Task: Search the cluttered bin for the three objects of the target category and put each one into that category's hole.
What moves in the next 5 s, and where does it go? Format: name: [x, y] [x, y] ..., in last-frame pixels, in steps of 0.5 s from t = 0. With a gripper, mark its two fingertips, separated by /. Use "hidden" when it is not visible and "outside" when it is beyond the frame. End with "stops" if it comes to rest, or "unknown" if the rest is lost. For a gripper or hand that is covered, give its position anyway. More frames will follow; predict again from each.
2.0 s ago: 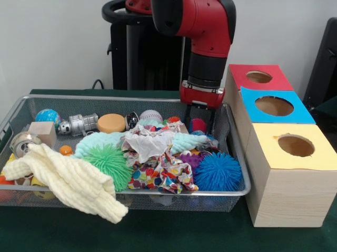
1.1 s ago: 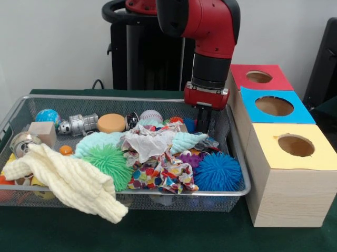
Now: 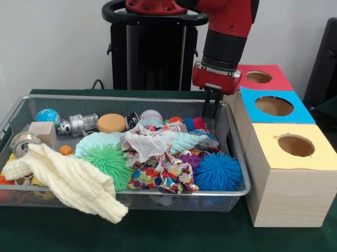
wooden cube: [178, 132] [178, 132] [177, 132] [173, 134] [172, 134] [172, 134] [175, 137] stops
gripper: [204, 116]/[204, 116] [214, 119]/[197, 114] [198, 134]/[182, 130] [195, 139]/[178, 137] [196, 139]/[178, 137] [196, 139]/[178, 137] [204, 140]/[186, 139] [218, 144]/[201, 144] [219, 145]/[201, 145] [218, 146]/[218, 146] [210, 141]/[210, 141]

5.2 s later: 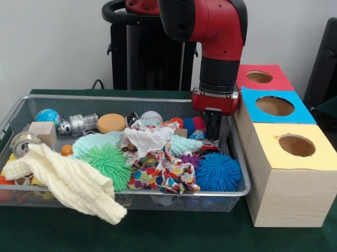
crushed clear plastic bottle with blue label: [203, 139] [203, 139] [203, 139] [204, 139] [203, 140] [201, 145] [199, 148] [199, 147] [200, 145] [207, 145] [205, 142]
gripper: [208, 138]/[208, 138] [207, 137]/[207, 137] [210, 134]/[193, 131] [205, 130]/[189, 127] [197, 130]/[181, 126] [186, 142]/[169, 139] [182, 145]/[166, 142] [180, 145]/[170, 143] [177, 145]/[177, 145] [180, 142]/[180, 142] [183, 124]/[183, 124]

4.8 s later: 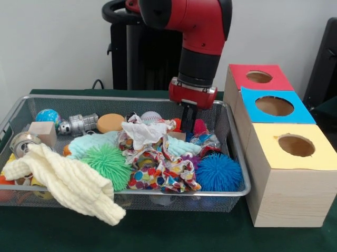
crushed clear plastic bottle with blue label: [205, 142] [205, 141] [205, 141] [205, 142] [204, 143] [204, 144] [206, 143] [209, 141] [210, 141] [211, 141] [211, 136]
wooden cube: [176, 140] [176, 140] [176, 140] [176, 141] [175, 144] [178, 145] [182, 144] [183, 140] stops
gripper: [182, 133]/[182, 133] [185, 120]/[185, 120] [198, 121]/[180, 116] [199, 133]/[182, 129] [199, 141]/[181, 139] [202, 143]/[184, 142] [213, 145]/[195, 145] [219, 153]/[200, 154] [218, 160]/[200, 161] [218, 160]/[202, 161] [216, 157]/[202, 157]

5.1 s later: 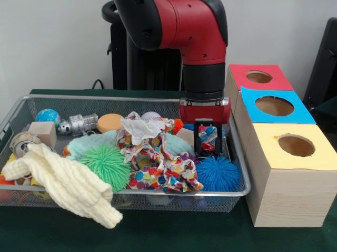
crushed clear plastic bottle with blue label: [211, 135] [212, 134] [213, 134] [212, 134] [212, 134] [212, 134] [212, 133] [211, 133] [206, 131] stops
gripper: [213, 153]/[199, 153] [208, 143]/[198, 142] [211, 137]/[208, 137] [227, 135]/[207, 135] [225, 135]/[206, 134] [221, 133]/[202, 132] [214, 133]/[196, 132] [213, 133]/[195, 131] [211, 133]/[193, 131] [202, 126]/[184, 124] [209, 121]/[192, 119]

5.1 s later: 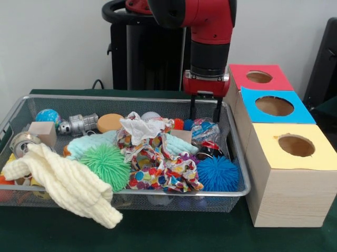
multicolored spiky caterpillar toy: [183, 127] [183, 127] [183, 127] [183, 127] [183, 128] [183, 128] [187, 128] [192, 129] [190, 129] [187, 129] [187, 128]
gripper: [210, 120]/[194, 119] [212, 120]/[196, 119] [208, 125]/[192, 124] [207, 127]/[191, 126] [207, 131]/[190, 130] [207, 132]/[190, 131] [208, 133]/[195, 132] [207, 133]/[207, 133] [211, 133]/[202, 132] [213, 133]/[196, 131] [217, 131]/[200, 130]

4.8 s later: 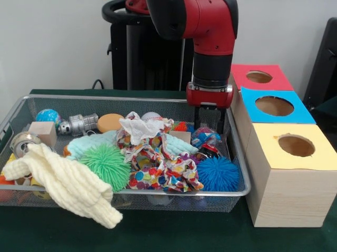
gripper: [214, 132]/[197, 131] [218, 131]/[201, 130] [219, 137]/[202, 136] [216, 138]/[199, 137] [210, 137]/[193, 135] [204, 126]/[188, 122] [192, 127]/[175, 122] [181, 131]/[164, 125] [177, 134]/[159, 129] [189, 136]/[171, 132] [200, 139]/[181, 135]

